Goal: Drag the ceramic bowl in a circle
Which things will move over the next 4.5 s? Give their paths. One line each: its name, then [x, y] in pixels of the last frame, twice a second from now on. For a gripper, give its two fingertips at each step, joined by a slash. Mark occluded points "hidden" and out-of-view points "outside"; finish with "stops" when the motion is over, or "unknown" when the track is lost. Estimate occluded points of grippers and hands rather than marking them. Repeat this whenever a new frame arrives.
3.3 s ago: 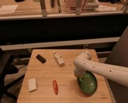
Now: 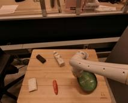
green ceramic bowl: [87, 81] [88, 82] [93, 83] [91, 77] [85, 75] [79, 74] stops
robot's right gripper: [78, 77]/[77, 77] [78, 78]/[77, 78] [84, 79]/[83, 79] [84, 74]/[83, 74] [75, 72]/[74, 72] [69, 73]/[68, 73] stops

